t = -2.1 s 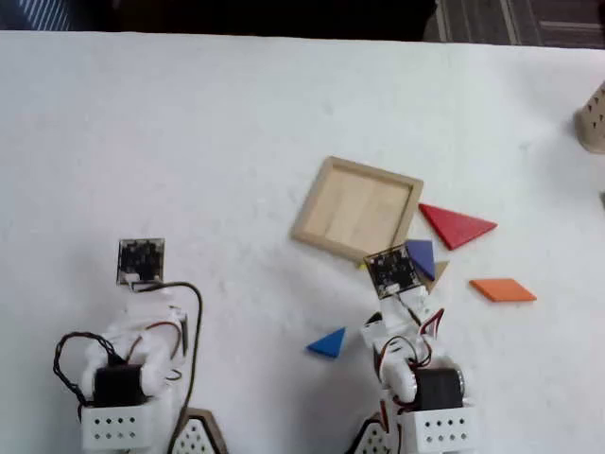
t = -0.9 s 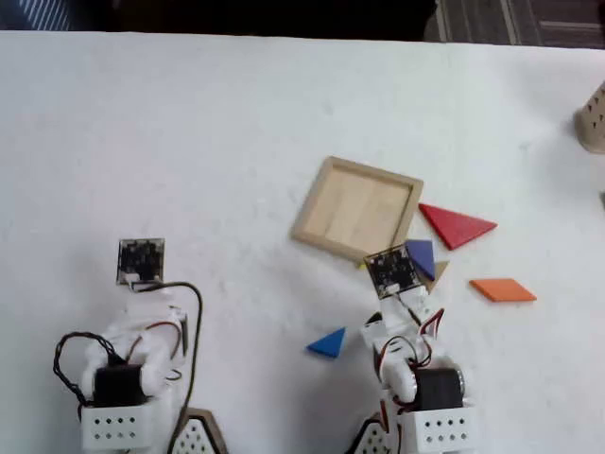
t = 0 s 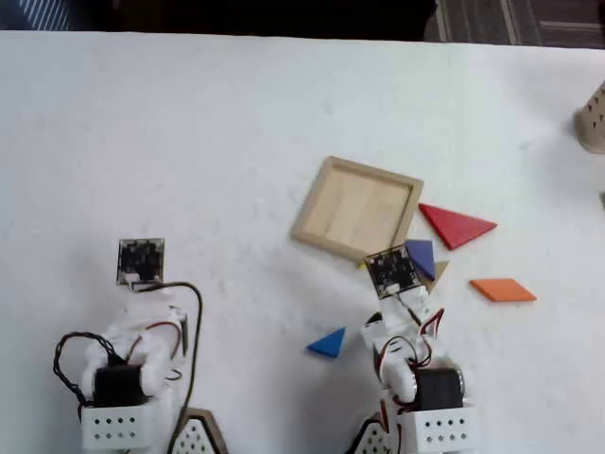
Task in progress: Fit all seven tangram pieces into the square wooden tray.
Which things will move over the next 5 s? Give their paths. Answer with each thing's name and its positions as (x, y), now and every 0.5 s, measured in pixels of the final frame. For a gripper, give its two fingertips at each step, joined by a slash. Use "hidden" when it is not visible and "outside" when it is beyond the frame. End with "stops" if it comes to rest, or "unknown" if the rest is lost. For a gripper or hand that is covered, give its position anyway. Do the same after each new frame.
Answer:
square wooden tray: (358, 211) (358, 211) (358, 211) (358, 211) (358, 211) (358, 211) (358, 211) (359, 210) (335, 208) (276, 203) (259, 222)
left gripper: (164, 320)/(155, 320) (164, 320)/(155, 320) (161, 313)/(151, 313) (158, 306)/(146, 306) (173, 271)/(160, 270) (211, 228)/(194, 223) (301, 186)/(281, 178) (321, 197)/(304, 188) (297, 189)/(286, 185) (238, 194)/(227, 191) (218, 210)/(207, 208)
right gripper: (393, 325)/(403, 322) (393, 325)/(403, 322) (398, 324)/(407, 320) (402, 322)/(412, 319) (401, 318)/(412, 315) (401, 313)/(413, 310) (407, 311)/(418, 307) (405, 318)/(415, 312) stops

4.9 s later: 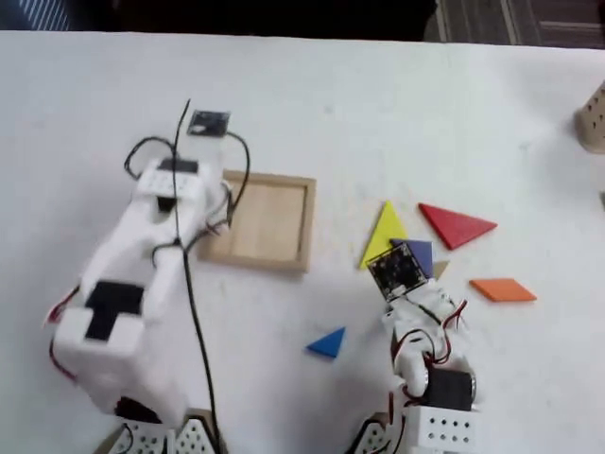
square wooden tray: (260, 220) (257, 230) (255, 236) stops
left gripper: (219, 208)/(208, 206) (215, 219)/(203, 217) (212, 227)/(198, 225) (210, 230)/(193, 228) (207, 234)/(187, 232) (203, 233)/(181, 231) (196, 231)/(175, 229) (191, 229)/(170, 228) (191, 229)/(170, 228) (196, 232)/(175, 231) (198, 233)/(178, 232)
right gripper: (405, 318)/(415, 312) (405, 318)/(415, 312) (407, 315)/(418, 309) (414, 309)/(427, 302) (420, 302)/(436, 295) (405, 257)/(428, 243) (405, 249)/(427, 229) (407, 248)/(429, 223) (414, 262)/(440, 237) (410, 259)/(444, 243) (408, 259)/(446, 246)

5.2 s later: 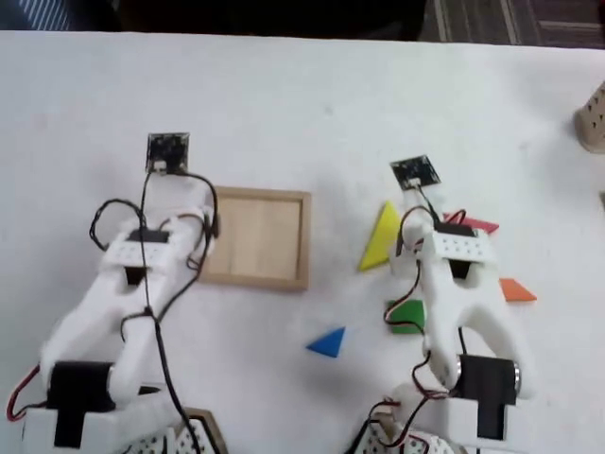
yellow triangle: (386, 240) (385, 240) (380, 240) (379, 238) (374, 232) stops

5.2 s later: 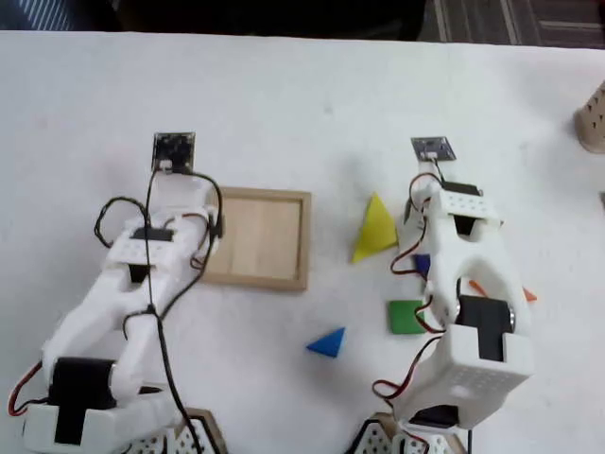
purple triangle: (431, 260) (429, 260) (427, 259) (420, 255) (388, 248) (332, 239) (303, 232) (299, 228) (294, 225) hidden hidden
left gripper: (202, 234)/(182, 233) (202, 234)/(182, 233) (202, 234)/(182, 233) (202, 234)/(182, 233) (188, 228)/(168, 228) (161, 221)/(141, 223) (149, 218)/(129, 222) stops
right gripper: (416, 256)/(443, 250) (415, 256)/(440, 250) (414, 256)/(438, 250) (406, 252)/(430, 245) (375, 247)/(398, 237) (319, 240)/(340, 227) (290, 234)/(310, 219) (285, 231)/(305, 215) (280, 228)/(300, 212) (273, 232)/(294, 215) (272, 230)/(293, 212)

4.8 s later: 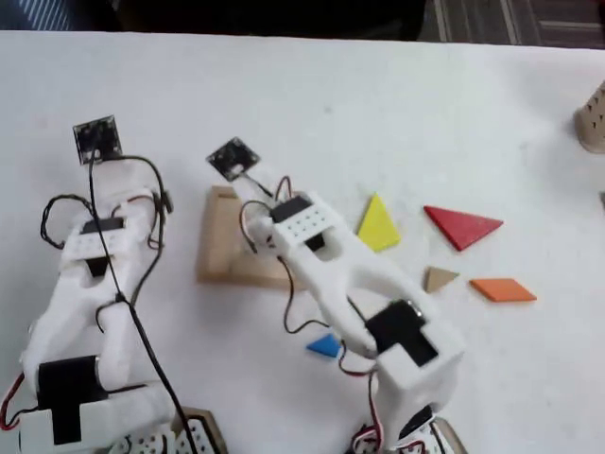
orange parallelogram: (503, 289) (503, 289) (503, 289) (503, 289) hidden hidden hidden hidden hidden (493, 297) (447, 277)
right gripper: (269, 236)/(290, 219) (275, 219)/(297, 202) (323, 215)/(349, 202) (372, 219)/(399, 208) (424, 256)/(441, 236) (475, 293)/(482, 265) (494, 307)/(499, 276) (493, 305)/(498, 276) (490, 304)/(497, 279) (488, 304)/(493, 288) (448, 287)/(456, 271)

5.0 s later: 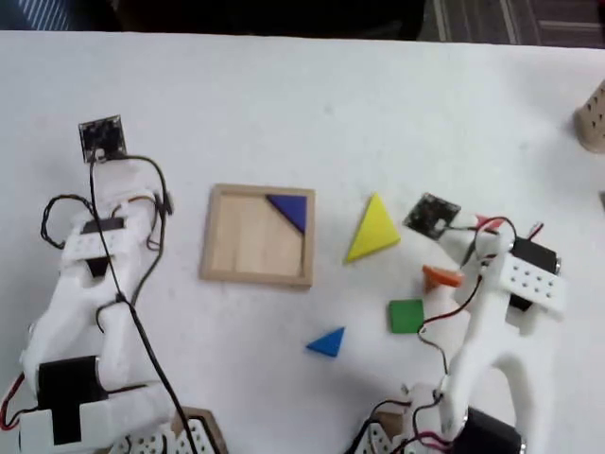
orange parallelogram: (447, 277) (432, 291) (418, 305) (417, 307) (416, 305) (416, 299) (400, 297) (384, 298) (386, 299) (384, 298) (380, 297)
right gripper: (448, 287)/(456, 271) (432, 299)/(441, 284) (416, 311)/(426, 297) (414, 308)/(426, 296) (419, 300)/(435, 291) (436, 288)/(467, 283) (405, 289)/(435, 280) (379, 292)/(410, 283) (371, 292)/(403, 285) (368, 293)/(400, 287) (366, 296)/(397, 289)

